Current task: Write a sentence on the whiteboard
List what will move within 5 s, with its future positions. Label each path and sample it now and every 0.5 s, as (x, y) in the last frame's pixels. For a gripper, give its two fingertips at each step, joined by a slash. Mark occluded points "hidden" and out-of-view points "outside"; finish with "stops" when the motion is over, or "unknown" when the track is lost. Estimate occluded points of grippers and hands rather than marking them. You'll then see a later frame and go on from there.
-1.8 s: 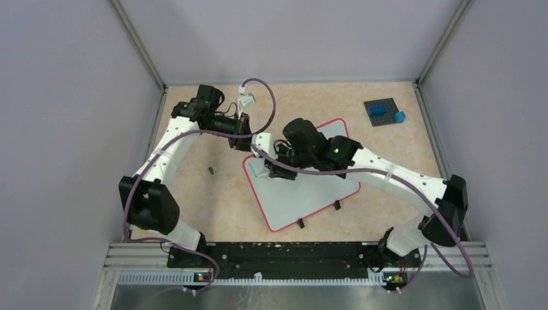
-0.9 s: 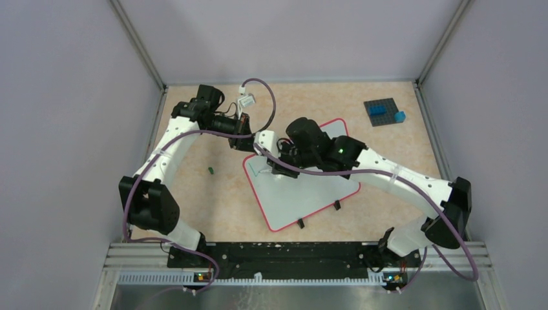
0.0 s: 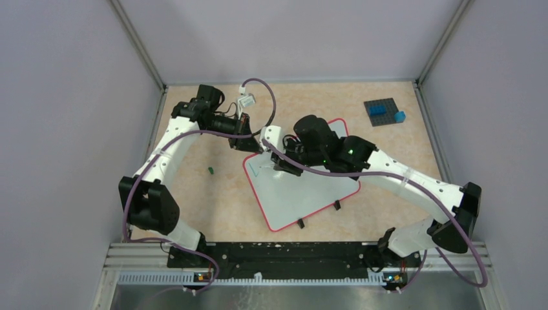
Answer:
white marker with green tip: (271, 167) (271, 167) (272, 170) (273, 170) (273, 167) (272, 165) (275, 161) (277, 161) (277, 162) (279, 165) (283, 168)

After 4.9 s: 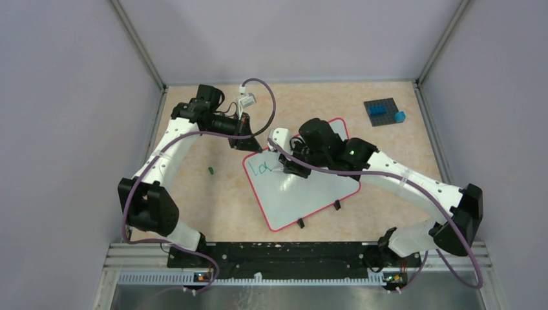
white marker with green tip: (283, 169) (285, 163) (287, 160) (288, 163) (289, 162) (289, 159) (287, 157) (287, 162) (290, 164) (292, 166) (298, 161)
robot's right gripper: (285, 168)/(285, 167) (286, 157)/(287, 156) (290, 158)/(290, 158) (290, 163)/(290, 163) (293, 160)/(293, 160) (293, 157)/(293, 156) (289, 156)/(289, 156) (288, 161)/(288, 161) (291, 165)/(292, 164) (295, 165)/(295, 164) (300, 160)/(301, 160)

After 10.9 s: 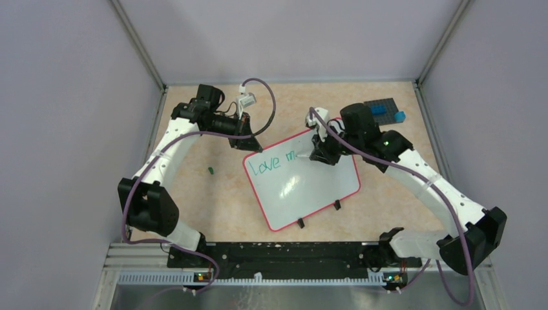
white marker with green tip: (308, 157) (311, 151) (308, 150) (308, 155) (309, 153) (311, 150) (311, 151) (311, 153) (313, 154) (314, 146) (313, 147)
robot's right gripper: (311, 155)/(312, 155) (314, 150)/(314, 149) (311, 150)/(312, 149) (309, 153)/(310, 153) (313, 155)/(313, 154) (314, 150)/(314, 149) (313, 149)/(314, 148) (313, 153)/(314, 152) (315, 153)/(316, 153) (317, 144)/(317, 144) (316, 143)/(317, 142)

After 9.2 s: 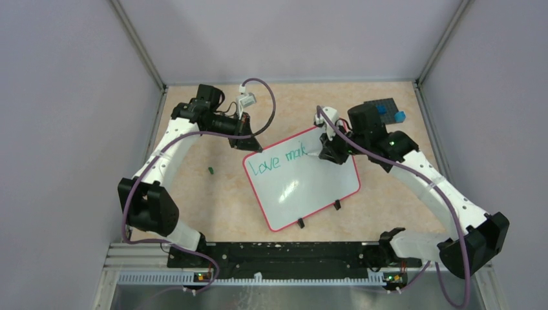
white marker with green tip: (319, 154) (320, 151) (323, 147) (322, 144) (320, 145) (320, 150) (322, 152) (329, 144) stops
robot's right gripper: (321, 154)/(321, 154) (322, 151)/(322, 151) (324, 147)/(324, 147) (325, 143)/(325, 143) (321, 144)/(322, 144) (322, 152)/(323, 152) (325, 151)/(325, 150) (332, 143)/(333, 143) (330, 141)/(331, 141) (327, 141)/(327, 141) (329, 146)/(330, 145)

